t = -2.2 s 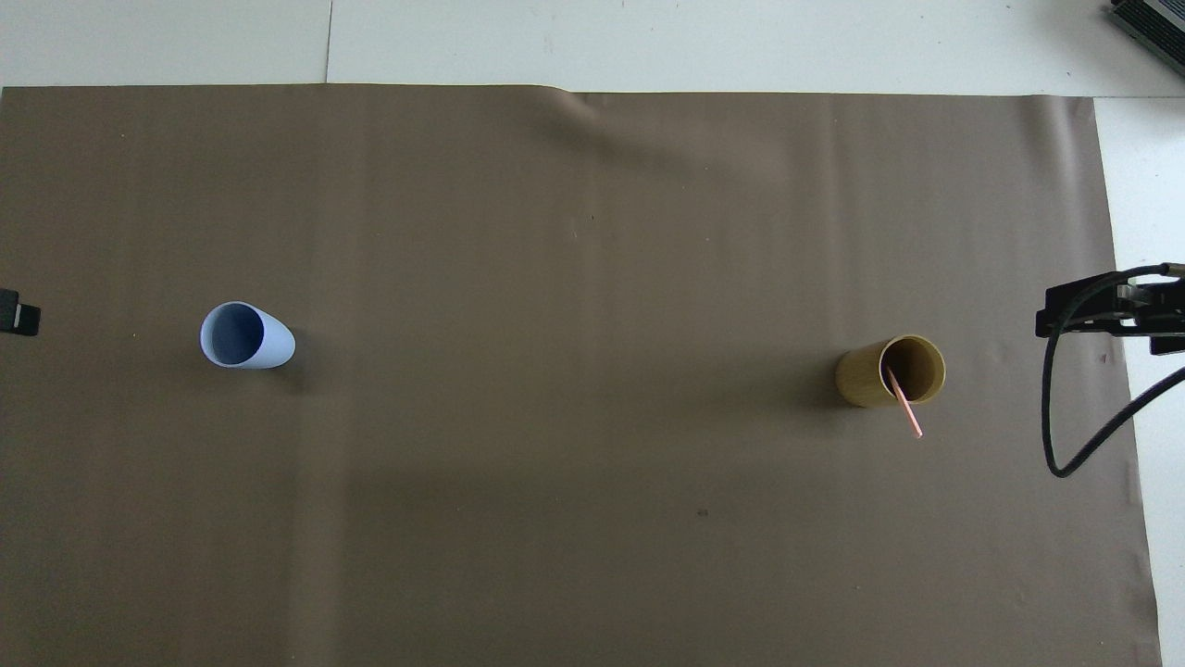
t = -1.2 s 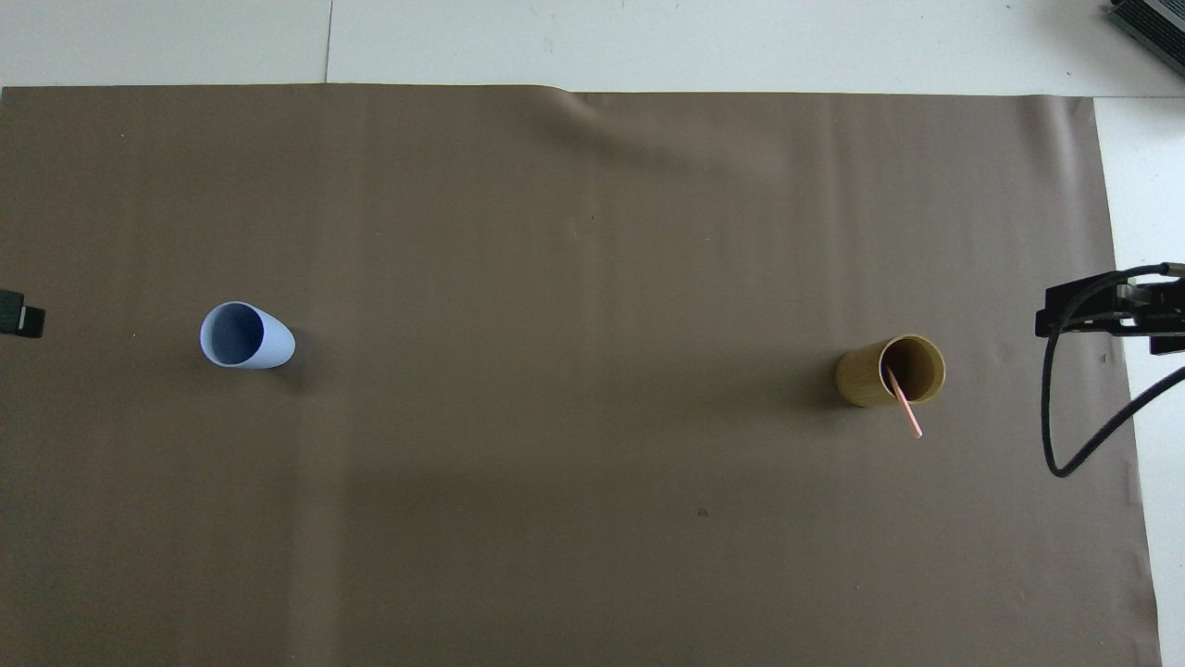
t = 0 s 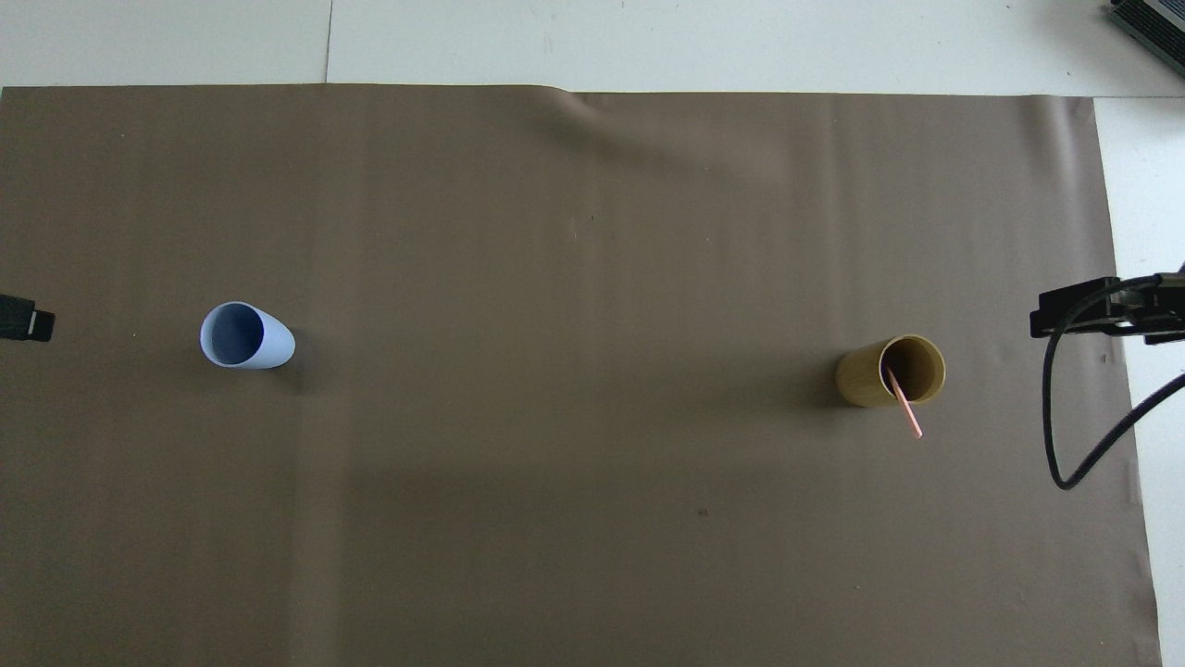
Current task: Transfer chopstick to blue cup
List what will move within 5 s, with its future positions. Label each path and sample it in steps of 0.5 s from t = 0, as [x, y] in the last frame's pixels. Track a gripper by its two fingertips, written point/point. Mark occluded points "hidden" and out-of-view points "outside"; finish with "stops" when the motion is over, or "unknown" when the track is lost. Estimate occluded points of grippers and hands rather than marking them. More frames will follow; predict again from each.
blue cup: [246, 335] [246, 335] [246, 335] [246, 335] [246, 335] [246, 335] [249, 334] [252, 331] [257, 324] [380, 326] [534, 379]
robot's left gripper: [38, 325]/outside [41, 324]/outside [66, 306]/outside [157, 303]/[66, 293] [204, 317]/[127, 311] [239, 322]/[175, 319] [238, 330]/[213, 330] [233, 336]/[229, 336] [236, 328]/[232, 328] [353, 325]/[349, 325] [540, 381]/[537, 381]

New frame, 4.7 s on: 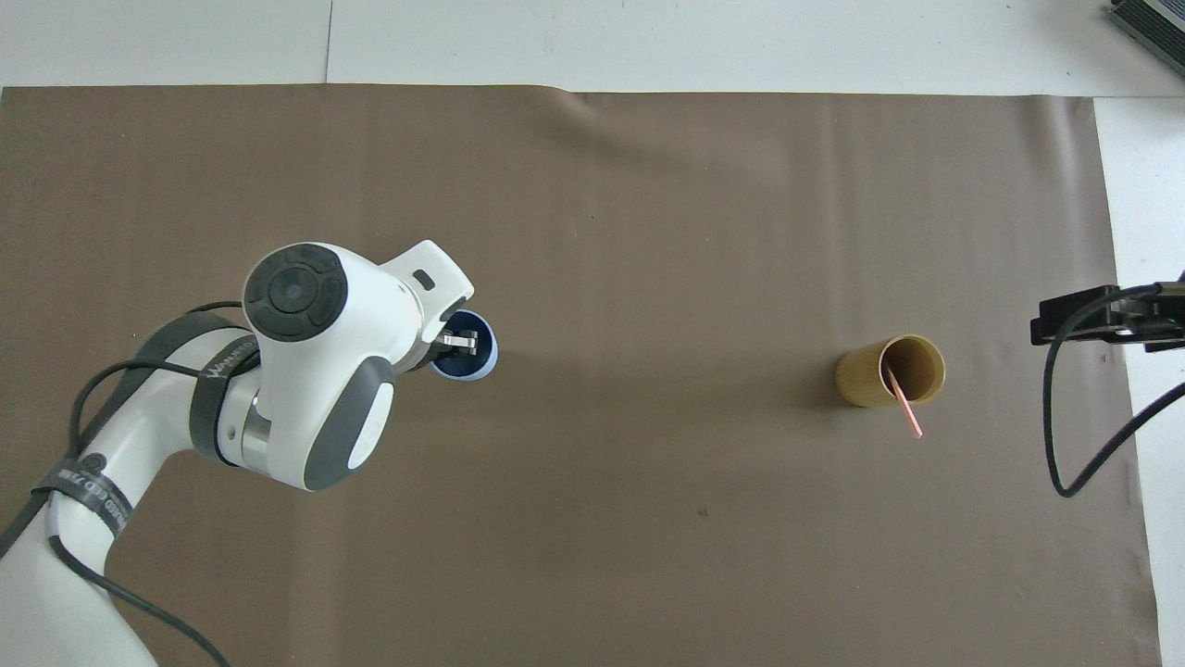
blue cup: [463, 346] [581, 401] [629, 417] stops
robot's left gripper: [432, 346]/[429, 346] [581, 406]/[577, 406] [601, 408]/[589, 407] [626, 381]/[558, 381] [511, 371]/[430, 367] [255, 337]/[163, 325] [138, 297]/[31, 286] [127, 303]/[17, 291] stops
robot's right gripper: [1148, 337]/[1040, 331] [1148, 337]/[1041, 331] [1148, 337]/[1041, 331] [1148, 337]/[1041, 331] [1146, 337]/[1038, 332] [1024, 332]/[928, 338] [924, 379]/[846, 388] [933, 402]/[857, 411] [932, 414]/[864, 423] [927, 412]/[885, 417] [923, 410]/[908, 412]

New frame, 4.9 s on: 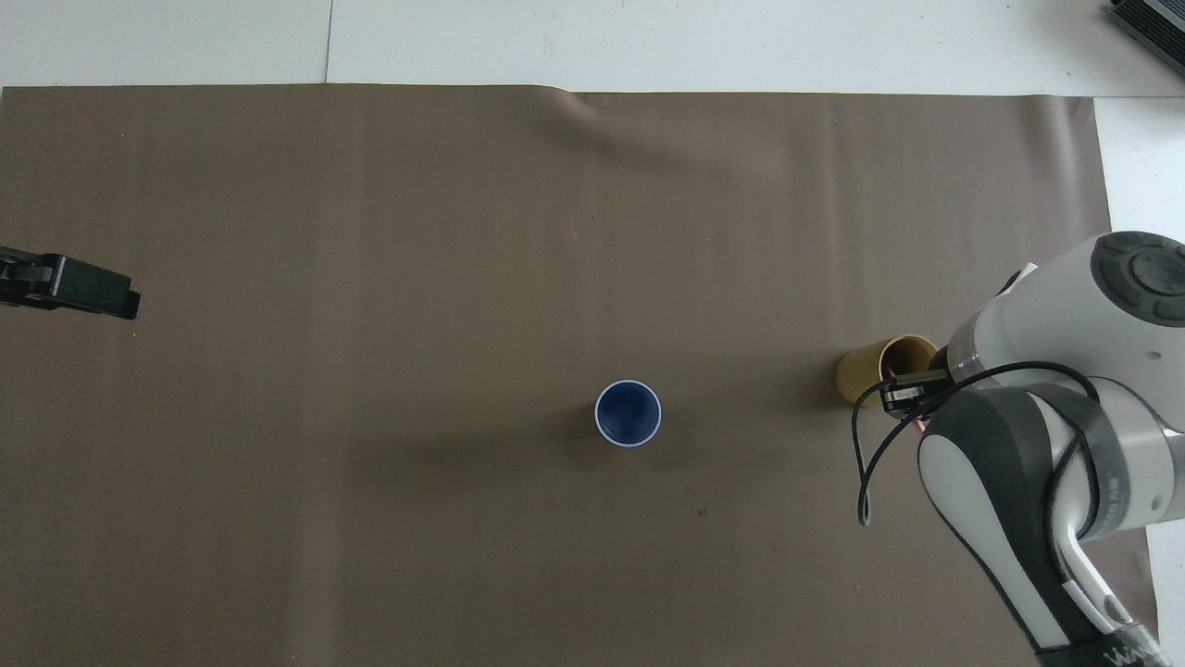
pink chopstick: [904, 396] [912, 398] [924, 400] [954, 412] [867, 424] [726, 446] [646, 467] [629, 466] [625, 458] stops
robot's right gripper: [920, 411]/[904, 412] [924, 410]/[919, 410] [939, 409]/[934, 409] [1002, 429]/[996, 430] [884, 445]/[878, 445] [726, 469]/[720, 469] [647, 491]/[642, 491] [634, 495]/[628, 495] [635, 471]/[630, 470] [651, 460]/[602, 453] [754, 381]/[666, 362]

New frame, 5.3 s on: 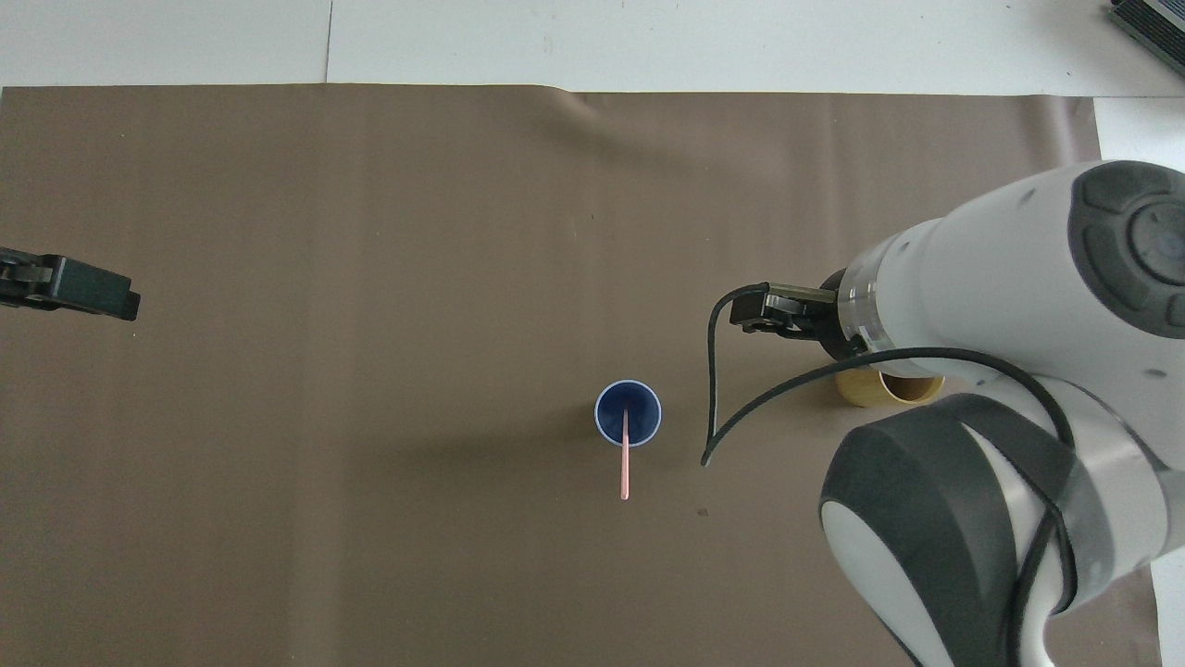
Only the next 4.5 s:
robot's right gripper: [844, 341]/[752, 322] [904, 333]/[801, 308] [1050, 322]/[943, 280] outside/[1093, 318] [1139, 356]/[1026, 342] [1112, 356]/[1008, 339] [1145, 358]/[1035, 346] stops

